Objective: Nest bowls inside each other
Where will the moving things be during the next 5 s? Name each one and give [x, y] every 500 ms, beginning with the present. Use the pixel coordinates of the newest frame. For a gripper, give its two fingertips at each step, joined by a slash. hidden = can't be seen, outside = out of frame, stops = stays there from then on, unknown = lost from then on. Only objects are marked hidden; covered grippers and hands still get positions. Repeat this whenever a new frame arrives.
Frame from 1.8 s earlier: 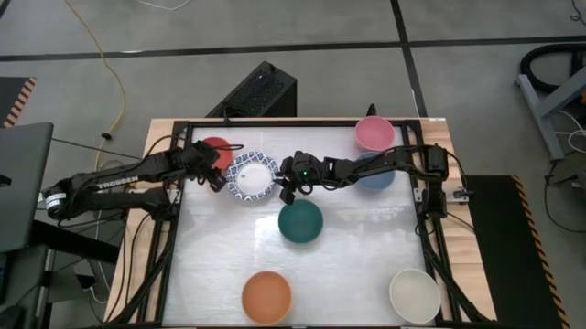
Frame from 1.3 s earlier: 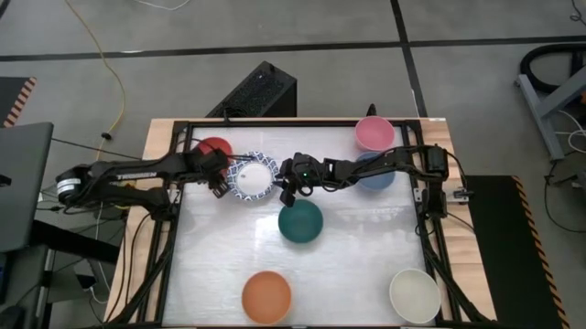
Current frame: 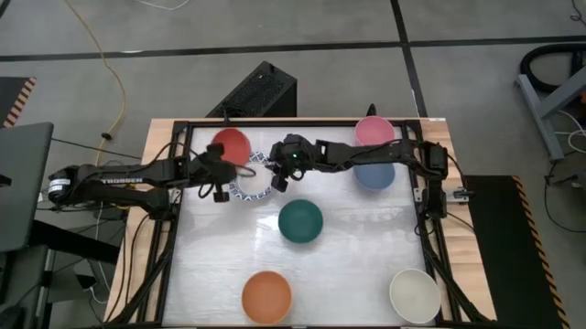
red bowl: [231, 147] [229, 138] [227, 130] [238, 130] [248, 133] [250, 133] [254, 135] [257, 137] [270, 135] [260, 160] [256, 167]
robot's left gripper: [237, 171]/[237, 171] [231, 153]/[231, 153] [232, 143]/[232, 143] [242, 143]/[242, 143] [249, 142]/[249, 142] [250, 142]/[250, 142] [255, 146]/[255, 146] [257, 145]/[256, 150] [241, 148]/[246, 156] [203, 142]/[213, 154] [200, 145]/[208, 159]
robot's right gripper: [266, 166]/[268, 159] [267, 134]/[271, 126] [251, 123]/[256, 115] [249, 122]/[254, 114] [255, 121]/[259, 113] [262, 119]/[266, 112] [269, 118]/[270, 118] [272, 120]/[273, 120] [280, 115]/[280, 115] [266, 144]/[266, 144] [259, 154]/[259, 154]

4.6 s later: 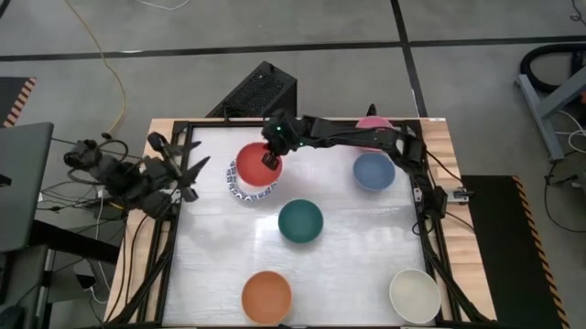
pink bowl: [375, 134] [375, 134] [375, 134] [375, 134] [375, 134] [375, 134] [375, 134] [375, 134] [375, 134] [375, 134] [357, 125]
robot's left gripper: [200, 141]/[209, 154] [200, 145]/[208, 159] [200, 145]/[208, 159] [201, 146]/[208, 159] [201, 146]/[209, 159] [204, 149]/[211, 162] [206, 152]/[213, 165] [213, 165]/[217, 179] stops
robot's right gripper: [265, 146]/[265, 146] [259, 155]/[259, 155] [258, 153]/[258, 153] [259, 156]/[259, 155] [258, 158]/[261, 154] [252, 155]/[256, 148] [278, 142]/[282, 136] [342, 134]/[348, 129] [350, 139]/[359, 134] [352, 145]/[361, 139] [355, 141]/[356, 141]

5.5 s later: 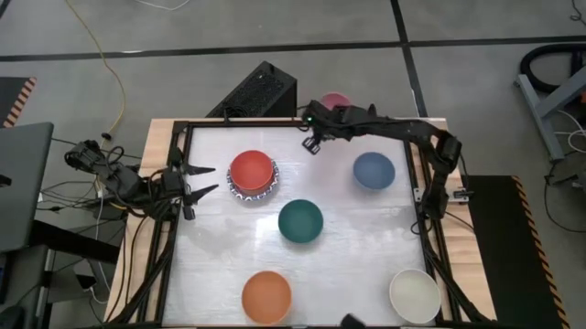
pink bowl: [335, 112] [278, 131] [262, 141] [255, 156] [254, 166] [252, 171] stops
robot's right gripper: [317, 130]/[317, 130] [280, 155]/[280, 155] [266, 166]/[266, 166] [259, 178]/[259, 178] [261, 187]/[261, 187] [262, 187]/[260, 182] [254, 178]/[252, 169] [251, 175]/[251, 175] [249, 178]/[249, 178] [243, 181]/[243, 180] [244, 183]/[244, 182]

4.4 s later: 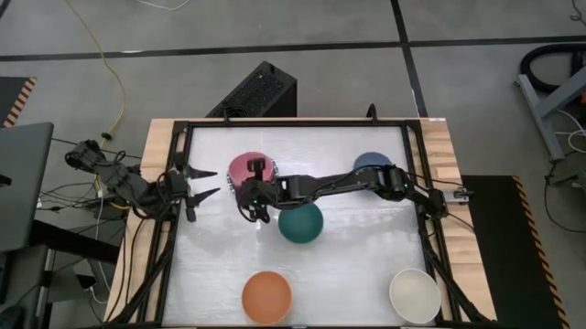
dark green bowl: [300, 221] [300, 221] [300, 221] [300, 221] [300, 221] [300, 221] [300, 221] [300, 221] [300, 221] [302, 220] [299, 204]
robot's left gripper: [217, 174]/[220, 187] [218, 174]/[221, 187] [218, 174]/[221, 188] [219, 181]/[221, 195] [221, 190]/[221, 204] [224, 186]/[225, 200] [214, 161]/[218, 172] [209, 160]/[214, 171] [210, 162]/[214, 173] stops
robot's right gripper: [244, 182]/[244, 180] [243, 181]/[243, 180] [244, 184]/[244, 183] [303, 180]/[305, 176] [313, 183]/[320, 171] [325, 183]/[332, 173] [320, 186]/[327, 177] [306, 195]/[312, 185] [304, 201]/[309, 191] [308, 204]/[312, 198] [310, 196]/[310, 196]

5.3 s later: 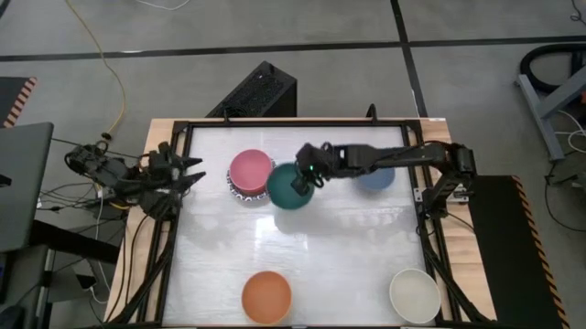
dark green bowl: [290, 186] [266, 154] [255, 160] [256, 159] [255, 162] [253, 167] stops
robot's right gripper: [299, 168]/[300, 168] [276, 136]/[276, 136] [262, 144]/[263, 144] [266, 143]/[266, 143] [264, 151]/[264, 150] [262, 155]/[265, 152] [256, 149]/[262, 142] [254, 151]/[258, 145] [261, 157]/[264, 152] [259, 158]/[262, 153] [336, 165]/[341, 160]

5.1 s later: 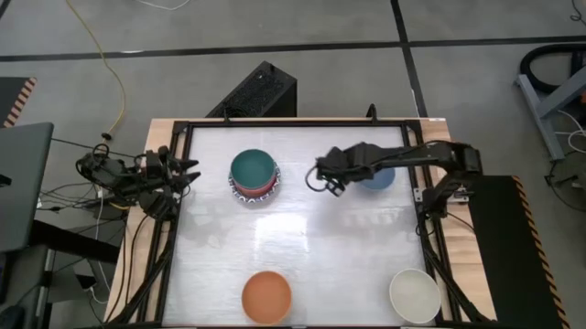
blue bowl: [374, 171] [374, 171] [371, 168] [349, 161] [312, 162] [276, 163] [253, 164] stops
robot's right gripper: [344, 170]/[350, 163] [354, 183]/[364, 174] [358, 181]/[359, 180] [327, 171]/[327, 171] [289, 164]/[289, 163] [259, 181]/[259, 180] [256, 186]/[256, 184] [257, 188]/[256, 180] [254, 175]/[253, 167] [316, 204]/[319, 196] [374, 249]/[381, 243]

